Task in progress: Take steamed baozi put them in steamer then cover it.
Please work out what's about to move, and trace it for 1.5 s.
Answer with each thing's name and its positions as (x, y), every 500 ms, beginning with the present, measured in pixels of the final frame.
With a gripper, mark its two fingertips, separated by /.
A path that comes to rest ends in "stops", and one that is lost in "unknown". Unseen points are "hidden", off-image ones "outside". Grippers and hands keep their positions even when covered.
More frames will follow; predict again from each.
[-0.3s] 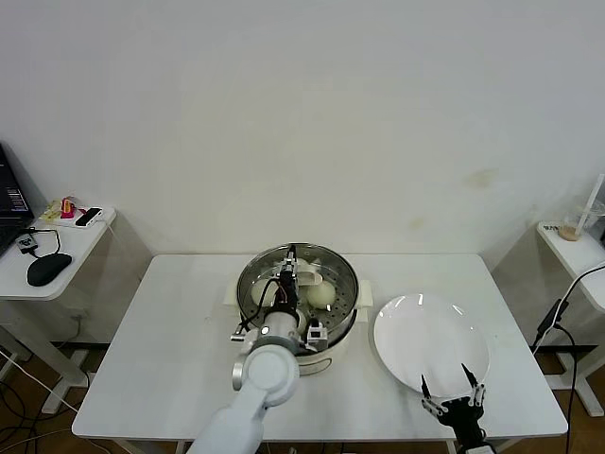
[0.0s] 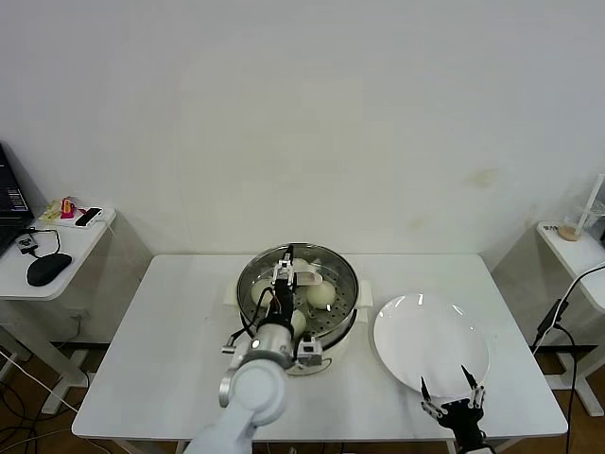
robot's left gripper: (293, 249)/(297, 273) (262, 262)/(281, 291) (183, 303)/(226, 316) (159, 343)/(203, 344)
robot's right gripper: (463, 366)/(424, 375) (460, 365)/(422, 374) (462, 364)/(423, 374) (449, 374)/(410, 386)

